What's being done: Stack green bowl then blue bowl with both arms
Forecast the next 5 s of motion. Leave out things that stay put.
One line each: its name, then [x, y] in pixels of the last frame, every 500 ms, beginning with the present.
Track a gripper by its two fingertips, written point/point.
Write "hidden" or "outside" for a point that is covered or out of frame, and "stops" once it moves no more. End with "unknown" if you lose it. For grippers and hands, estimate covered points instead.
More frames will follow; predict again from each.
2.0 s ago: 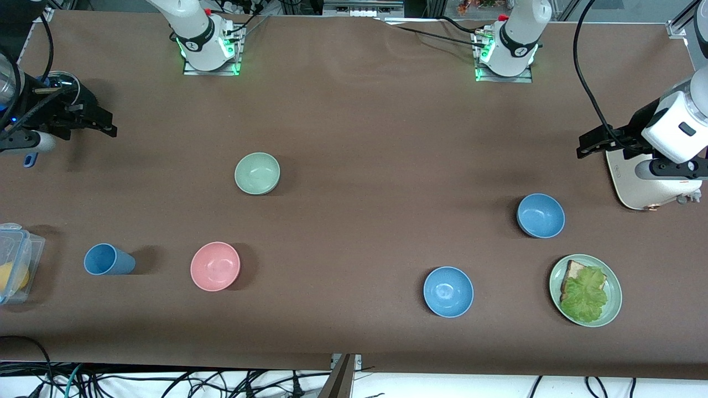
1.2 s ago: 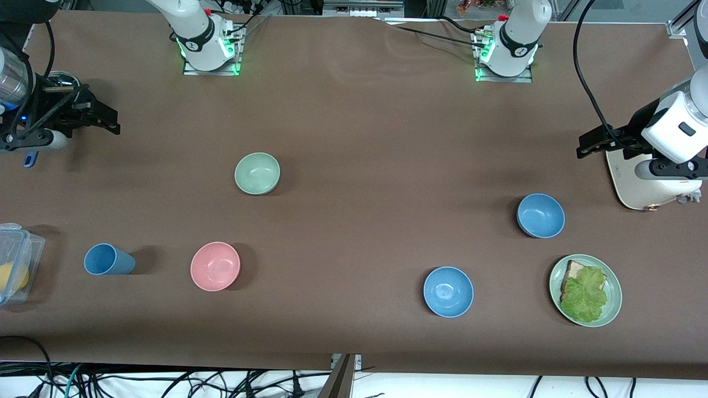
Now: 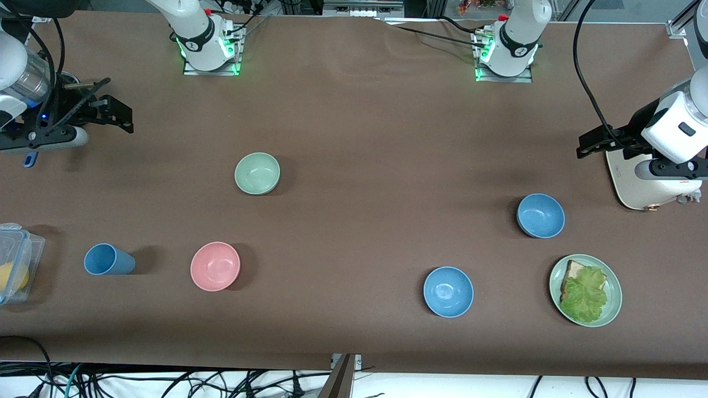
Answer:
green bowl: [257, 174] [257, 174] [257, 174] [257, 174] [257, 173] [257, 172] [286, 173] [329, 178] [377, 186] stops
robot's left gripper: [579, 154]/[622, 154] [579, 154]/[622, 154] [579, 154]/[622, 154] [579, 155]/[621, 155] [578, 155]/[620, 156] [577, 156]/[619, 157] [579, 157]/[621, 158] [581, 168]/[620, 167] [579, 186]/[615, 189] [580, 198]/[612, 199] [564, 213]/[592, 213]
robot's right gripper: [86, 134]/[130, 129] [93, 134]/[136, 128] [152, 157]/[186, 152] [202, 166]/[231, 162] [220, 168]/[247, 165] [235, 170]/[242, 169] [254, 173]/[255, 173] [327, 178]/[329, 178] [356, 183]/[357, 183] [334, 195]/[350, 198] [237, 200]/[272, 205]

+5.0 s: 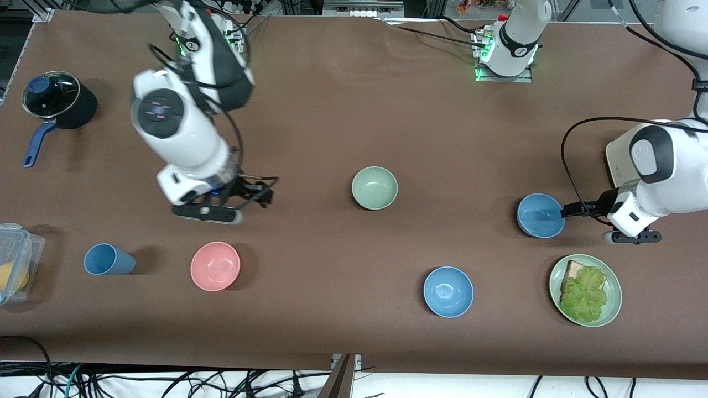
blue bowl: [541, 216] [541, 216] [541, 216] [541, 216] [540, 212] [494, 203] [432, 192] [387, 185] [372, 181] stops
robot's left gripper: [563, 214]/[590, 214] [557, 218]/[582, 217] [550, 216]/[573, 215] [553, 215]/[563, 215] [557, 214]/[558, 214] [529, 206]/[530, 207] [451, 191]/[453, 191] [407, 186]/[409, 185] [393, 180]/[394, 180] [392, 180]/[393, 180] [388, 182]/[400, 181]
robot's right gripper: [229, 199]/[264, 204] [119, 159]/[156, 163] [91, 126]/[130, 130] [89, 129]/[131, 132] [93, 131]/[134, 133] [94, 131]/[135, 133] [93, 131]/[134, 134] [85, 131]/[127, 134] stops

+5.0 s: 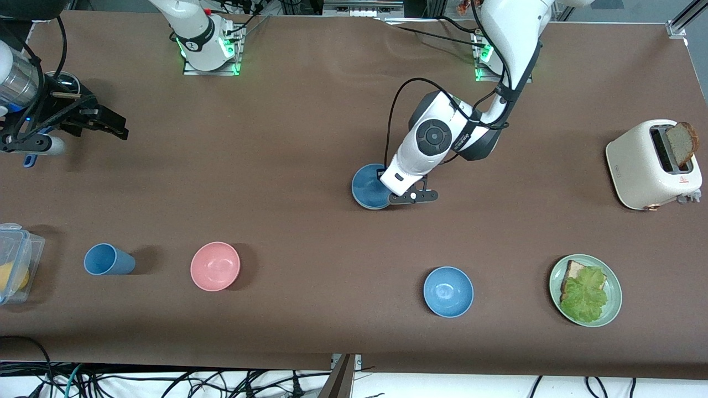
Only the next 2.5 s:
robot's left gripper: [388, 181]/[400, 181] [389, 188]/[420, 185] [444, 195]/[481, 192] [527, 184]/[566, 184] [563, 167]/[605, 170] [579, 166]/[620, 169]

